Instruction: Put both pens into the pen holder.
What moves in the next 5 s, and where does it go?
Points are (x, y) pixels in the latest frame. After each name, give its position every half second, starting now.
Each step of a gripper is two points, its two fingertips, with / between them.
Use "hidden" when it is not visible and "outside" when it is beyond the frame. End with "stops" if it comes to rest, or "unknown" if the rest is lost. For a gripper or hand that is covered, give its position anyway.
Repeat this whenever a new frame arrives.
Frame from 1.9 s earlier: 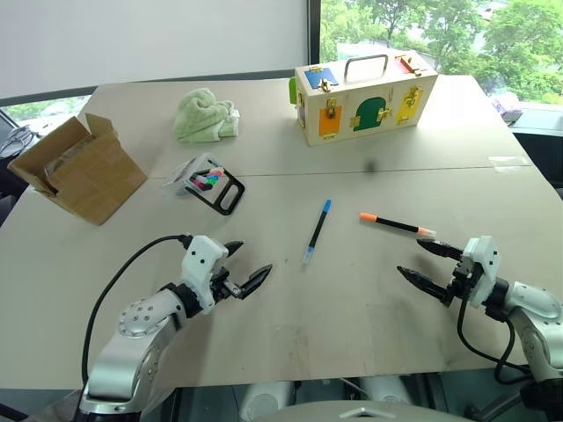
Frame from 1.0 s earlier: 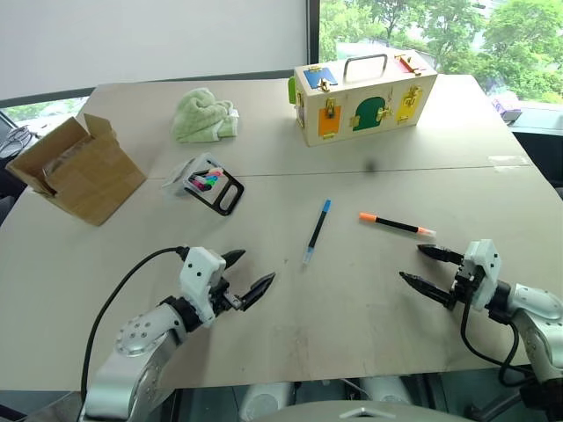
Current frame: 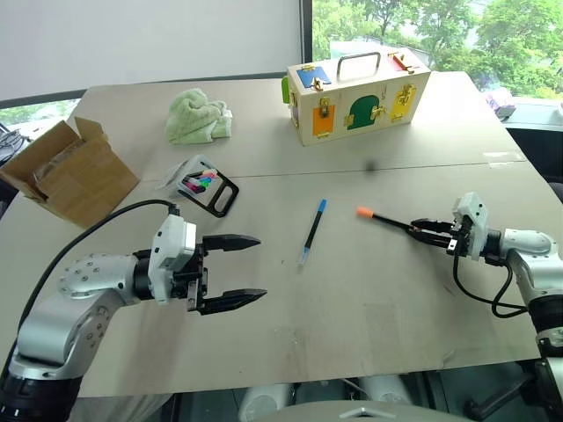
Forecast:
black pen with orange cap: (394, 222) (365, 200) (336, 178) (319, 169) (290, 161) (239, 146) (236, 153) (233, 160) (224, 164) (209, 170) hidden
left gripper: (261, 242)/(267, 292) (288, 201)/(297, 229) (315, 161)/(326, 166) (316, 155)/(324, 155) (293, 141)/(300, 143) (255, 127)/(260, 140) (252, 135)/(257, 148) (249, 143)/(253, 156) (239, 147)/(244, 160) (217, 148)/(223, 167) (212, 133)/(242, 165)
right gripper: (411, 222)/(406, 230) (384, 209)/(378, 216) (356, 195)/(350, 202) (352, 191)/(343, 201) (389, 191)/(371, 217) (413, 174)/(402, 210) (408, 171)/(397, 207) (403, 169)/(392, 204) (401, 168)/(389, 203) (407, 172)/(395, 205) (411, 172)/(399, 206)

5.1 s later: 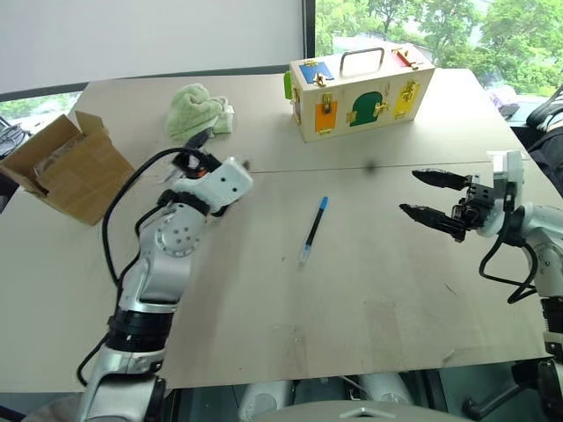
black pen with orange cap: hidden (196, 175) (182, 179) (189, 178) (191, 177) (185, 179) (187, 179) (187, 178) (185, 178) (190, 177) (190, 177)
black pen with blue cap: (312, 230) (312, 230) (304, 229) (309, 230) (323, 225) (322, 222) (324, 221) (313, 213) (287, 192) (290, 193) (263, 158)
left gripper: (212, 129)/(248, 164) (267, 191)/(301, 209) (256, 226)/(281, 252) (191, 226)/(215, 262) (199, 235)/(219, 277) (212, 229)/(235, 267) (215, 227)/(237, 264) (237, 210)/(255, 236) (278, 178)/(289, 179) (296, 171)/(304, 168) (274, 134)/(282, 145)
right gripper: (412, 171)/(399, 206) (411, 222)/(398, 253) (380, 219)/(359, 248) (319, 209)/(299, 221) (328, 218)/(310, 223) (325, 217)/(313, 222) (326, 218)/(318, 222) (316, 213)/(311, 218) (293, 197)/(289, 203) (323, 186)/(304, 207) (402, 173)/(386, 196)

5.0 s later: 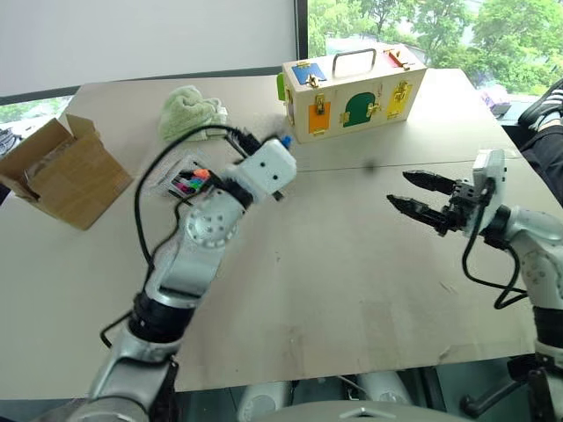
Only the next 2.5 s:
black pen with blue cap: (263, 158) (239, 152) (231, 155) (228, 160) hidden hidden
left gripper: (274, 134)/(282, 145) (255, 127)/(261, 137) (245, 128)/(252, 138) (243, 138)/(248, 148) (229, 129)/(244, 151) (212, 119)/(239, 155)
right gripper: (402, 173)/(386, 196) (400, 172)/(391, 195) (403, 178)/(392, 202) stops

